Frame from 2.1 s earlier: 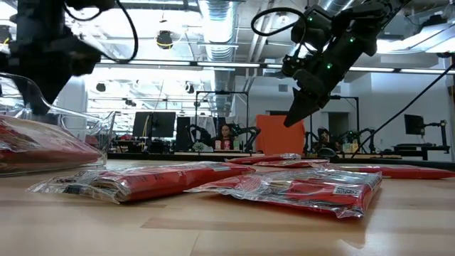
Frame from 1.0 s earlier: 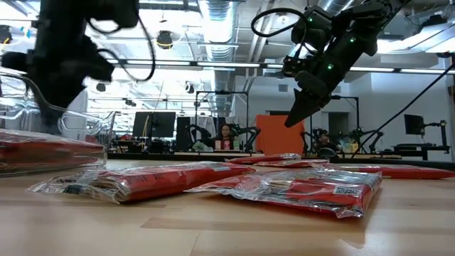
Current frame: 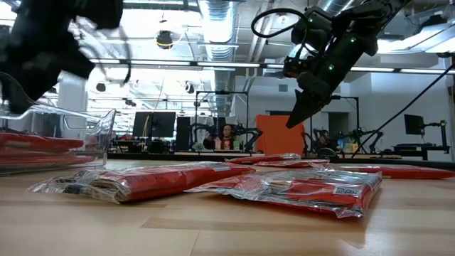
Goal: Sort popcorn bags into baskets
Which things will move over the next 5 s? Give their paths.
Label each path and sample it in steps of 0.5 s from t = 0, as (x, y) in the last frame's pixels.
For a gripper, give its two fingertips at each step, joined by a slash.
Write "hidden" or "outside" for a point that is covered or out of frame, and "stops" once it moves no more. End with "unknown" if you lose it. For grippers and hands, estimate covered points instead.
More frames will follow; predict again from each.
red popcorn bag: (263, 159) (263, 159) (261, 159) (255, 160) (251, 161) (251, 162) (251, 162) (250, 161) (247, 154) (181, 98) (72, 53)
robot's left gripper: (16, 108)/(16, 108) (164, 69)/(165, 68) (189, 96)/(199, 85) (201, 119)/(211, 108) (233, 157)/(247, 141) (230, 139)/(244, 126) (228, 165)/(243, 150) (231, 165)/(240, 155) (234, 149)/(234, 149) (200, 80)/(200, 80) (74, 40)/(73, 39)
robot's right gripper: (288, 125)/(288, 125) (285, 130)/(285, 130) (274, 162)/(275, 163) (271, 169)/(272, 169) (283, 177)/(284, 177) (284, 178)/(285, 178) (285, 178)/(285, 178) (285, 178)/(285, 178) (284, 166)/(284, 166) (294, 116)/(294, 117) (290, 117)/(290, 118)

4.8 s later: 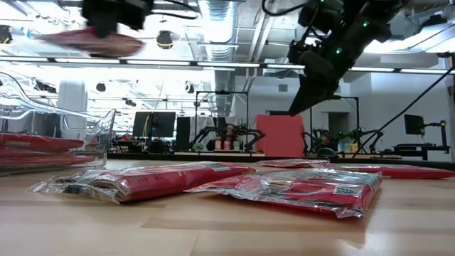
red popcorn bag: (91, 43) (44, 68) (32, 88) (25, 112) (25, 130) stops
red popcorn bag: (292, 164) (292, 164) (292, 164) (292, 164) (292, 164) (283, 164) (269, 164) (269, 164) (270, 164) (264, 160) (207, 75)
robot's left gripper: (108, 40)/(108, 39) (58, 56)/(57, 55) (19, 86)/(17, 85) (24, 99)/(6, 84) (126, 64)/(130, 45) (193, 71)/(200, 51) (219, 128)/(229, 112) (229, 164)/(244, 150) (246, 173)/(261, 155) (250, 158)/(251, 157) (199, 67)/(199, 66)
robot's right gripper: (290, 113)/(291, 114) (289, 126)/(290, 126) (290, 129)/(291, 129) (290, 129)/(291, 129) (292, 133)/(292, 133) (288, 164)/(288, 164) (278, 175)/(279, 175) (277, 175)/(278, 175) (278, 176)/(278, 175) (288, 155)/(288, 155) (311, 91)/(312, 91)

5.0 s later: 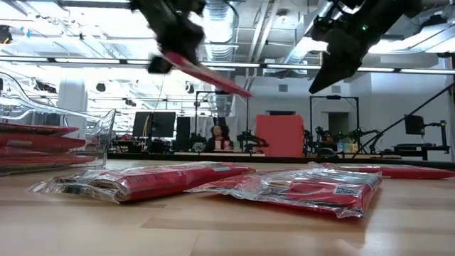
red popcorn bag: (207, 75) (146, 77) (86, 79) (34, 102) (25, 110) (39, 127) stops
red popcorn bag: (387, 171) (387, 171) (387, 171) (387, 171) (387, 171) (387, 171) (387, 171) (382, 169) (356, 170) (351, 170) (329, 168)
robot's left gripper: (199, 67)/(199, 66) (87, 46)/(87, 46) (30, 43)/(30, 43) (18, 68)/(18, 68) outside outside/(17, 68) (125, 58)/(137, 43) (181, 88)/(192, 74) (239, 119)/(247, 104) (263, 109)/(271, 94) (252, 125)/(261, 112)
robot's right gripper: (311, 91)/(312, 91) (311, 105)/(311, 105) (306, 106)/(307, 106) (306, 106)/(307, 106) (306, 106)/(307, 106) (307, 106)/(307, 106) (352, 144)/(352, 144) (365, 167)/(366, 166) (299, 149)/(300, 149) (356, 150)/(356, 150) (356, 170)/(356, 170)

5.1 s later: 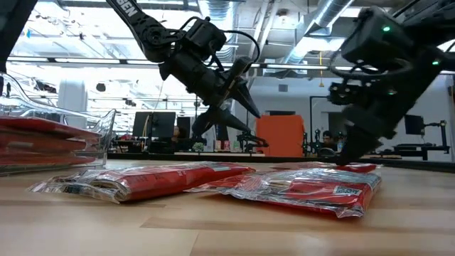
red popcorn bag: (325, 168) (301, 167) (290, 167) (269, 166) (268, 161) (196, 123) (125, 85) (63, 61) (39, 96) (39, 122) (40, 122)
robot's left gripper: (251, 126)/(260, 114) (239, 140)/(255, 121) (247, 170)/(265, 147) (248, 172)/(267, 149) (256, 158)/(257, 157) (253, 77)/(253, 77) (130, 45)/(130, 45) (58, 41)/(58, 41) (41, 74)/(41, 74) (7, 85)/(22, 81) (95, 36)/(109, 18)
robot's right gripper: (345, 172)/(346, 172) (320, 167)/(320, 167) (311, 167)/(312, 166) (287, 170)/(287, 170) (291, 143)/(291, 143) (317, 97)/(317, 97) (318, 103)/(318, 103) (316, 101)/(317, 101) (317, 102)/(317, 102) (319, 104)/(320, 104) (294, 112)/(294, 113)

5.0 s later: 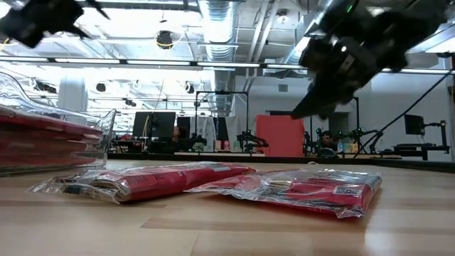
red popcorn bag: (146, 181) (146, 181) (146, 181) (215, 172) (229, 171) (230, 170) (231, 169) stops
red popcorn bag: (297, 191) (297, 191) (297, 191) (297, 191) (297, 191) (298, 191) (298, 191) (299, 191) (301, 191) (304, 191) (329, 193)
robot's left gripper: (95, 36)/(109, 18) (159, 2)/outside (169, 2)/outside (189, 34)/(198, 9) (221, 67)/(233, 37) (211, 101)/(227, 73) (195, 128)/(214, 105) (212, 172)/(234, 146) (205, 149)/(227, 124) (209, 179)/(234, 154) (221, 173)/(229, 163)
robot's right gripper: (294, 112)/(294, 113) (231, 118)/(231, 120) (215, 147)/(215, 148) (279, 151)/(279, 151) (284, 80)/(284, 81) (265, 129)/(265, 129) (269, 159)/(269, 160) (283, 173)/(283, 173) (287, 178)/(287, 178) (286, 178)/(287, 178) (284, 176)/(284, 176)

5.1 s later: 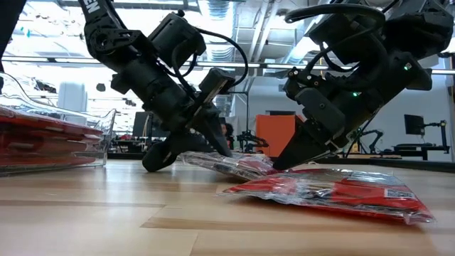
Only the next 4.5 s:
red popcorn bag: (230, 166) (236, 152) (215, 83) (153, 74) (87, 70) (39, 78) (38, 107) (39, 114) stops
red popcorn bag: (332, 193) (333, 193) (333, 193) (333, 193) (333, 193) (333, 193) (333, 193) (333, 193) (308, 187) (272, 178)
robot's left gripper: (223, 170)/(227, 166) (230, 146)/(230, 145) (218, 76)/(218, 76) (121, 26)/(121, 26) (62, 30)/(62, 30) (37, 58)/(37, 58) (20, 76)/(27, 71) (51, 42)/(66, 20) (100, 10)/outside (147, 45)/(157, 20)
robot's right gripper: (283, 175)/(284, 175) (283, 122)/(284, 123) (298, 84)/(298, 85) (296, 92)/(296, 92) (294, 89)/(295, 90) (294, 89)/(295, 90) (295, 90)/(296, 91) (299, 105)/(300, 105) (342, 168)/(341, 169) (290, 173)/(291, 174)

